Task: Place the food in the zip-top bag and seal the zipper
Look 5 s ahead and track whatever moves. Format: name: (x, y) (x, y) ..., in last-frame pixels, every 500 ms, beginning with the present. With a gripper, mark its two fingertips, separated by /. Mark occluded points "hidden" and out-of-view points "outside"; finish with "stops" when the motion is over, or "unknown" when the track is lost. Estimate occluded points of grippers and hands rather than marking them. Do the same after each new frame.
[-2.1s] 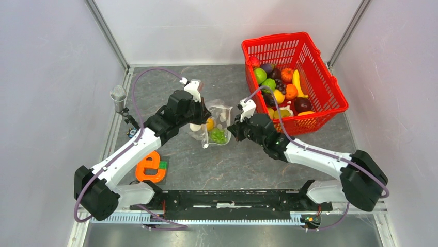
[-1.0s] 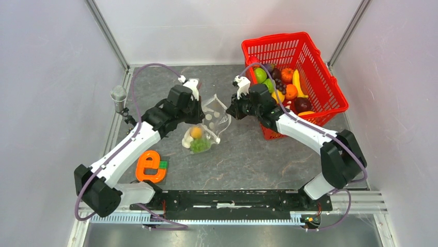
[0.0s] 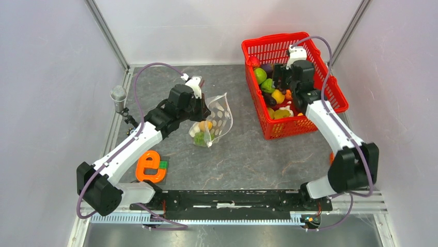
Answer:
robot's right gripper: (274, 77)/(292, 76) (277, 93)/(293, 89) (277, 106)/(293, 100) (273, 108)/(290, 110) (276, 110)/(294, 114) (278, 119)/(296, 121) (279, 118)/(288, 119) (282, 106)/(289, 107) (279, 113)/(294, 119) (279, 109)/(292, 118) (282, 116)/(294, 123)

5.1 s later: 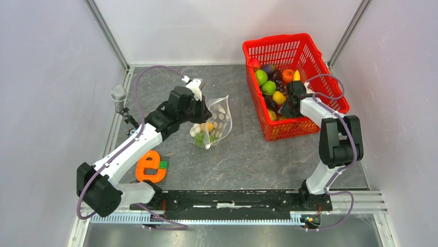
yellow starfruit: (285, 115) (287, 110) (281, 98) (251, 94) (227, 110) (221, 118) (217, 124) (215, 127) stops
robot's right gripper: (283, 116)/(293, 122) (285, 108)/(295, 113) (280, 86)/(290, 88) (248, 87)/(256, 82) (219, 109)/(226, 104) (217, 112)/(226, 107) (212, 108)/(224, 99) (251, 80)/(271, 78) (281, 98)/(295, 99) (285, 100)/(298, 100) (291, 102)/(294, 102)

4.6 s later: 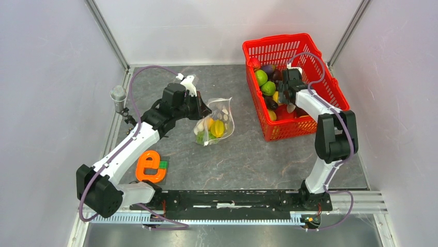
white garlic bulb: (292, 106) (293, 107) hidden (288, 96) (282, 86) (259, 100) (236, 114) (223, 121) (222, 116) (219, 120) (215, 118)
robot's right gripper: (285, 101)/(298, 101) (292, 102)/(294, 103) (294, 102)/(294, 102) (295, 101)/(295, 101) (287, 90)/(287, 90) (266, 90)/(266, 90) (236, 105)/(236, 105) (228, 119)/(228, 119) (226, 113)/(227, 112) (218, 111)/(221, 109) (213, 108)/(220, 102)

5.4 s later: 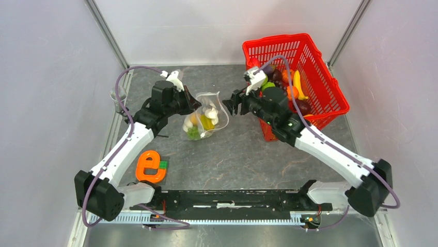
white garlic bulb: (212, 115) (213, 116) (212, 116) (206, 107) (207, 107) (204, 118) (207, 119) stops
dark red apple: (302, 107) (302, 107) (302, 107) (302, 107) (302, 107) (302, 107) (302, 107) (302, 107) (301, 107) (297, 106) (289, 105)
robot's right gripper: (223, 101)/(235, 94) (220, 116)/(229, 112) (223, 121)/(223, 121) (218, 101)/(218, 101) (211, 102)/(211, 102) (220, 107)/(229, 102) (278, 72)/(299, 71) (290, 102)/(309, 99) (295, 106)/(313, 103) (293, 112)/(305, 110) (286, 110)/(298, 109)

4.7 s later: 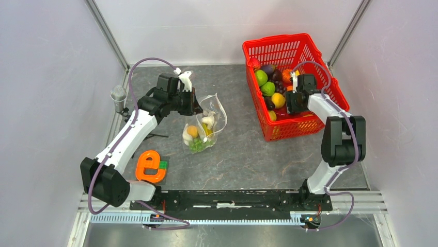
dark red apple: (294, 106) (285, 104) (279, 102) (283, 100) (289, 96) (283, 91) (273, 88) (238, 98) (215, 110) (212, 122) (211, 128)
orange: (292, 92) (292, 92) hidden hidden hidden (295, 102) (295, 102) hidden (295, 102) stops
robot's right gripper: (289, 112)/(302, 110) (279, 110)/(290, 109) (273, 108)/(284, 108) (273, 107)/(284, 107) (281, 96)/(295, 97) (274, 96)/(287, 94) (268, 94)/(278, 88) (237, 106)/(243, 93) (214, 117)/(222, 105) (212, 119)/(222, 105) (230, 101)/(247, 89)

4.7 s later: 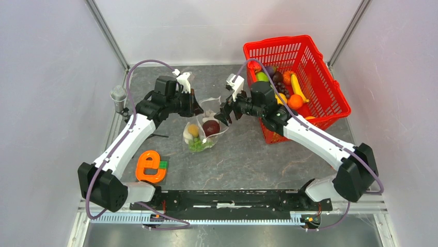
orange: (295, 102) (295, 102) (295, 102) (294, 103) (296, 106) (294, 106) (295, 105) (295, 103) (285, 102) (277, 98) (258, 102)
yellow lemon: (280, 100) (279, 101) (279, 101) (279, 101) (278, 101) (277, 101) (281, 103) (287, 105) (293, 107) (297, 107) (297, 106)
bumpy green lime: hidden (269, 91) (269, 91) (269, 91) (269, 91) (268, 91) (271, 93) (275, 96) hidden (282, 101) (282, 101)
green apple: (261, 80) (261, 80) (261, 80) (261, 80) (261, 80) (261, 78) (263, 81) (265, 84) (268, 89) stops
robot's right gripper: (215, 115)/(226, 100) (269, 80)/(289, 77) (285, 102)/(303, 105) (287, 98)/(305, 100) (289, 103)/(304, 102) (286, 102)/(300, 101) (285, 99)/(298, 98) (287, 95)/(302, 94) (277, 93)/(289, 91) (271, 91)/(281, 87) (242, 95)/(250, 85)

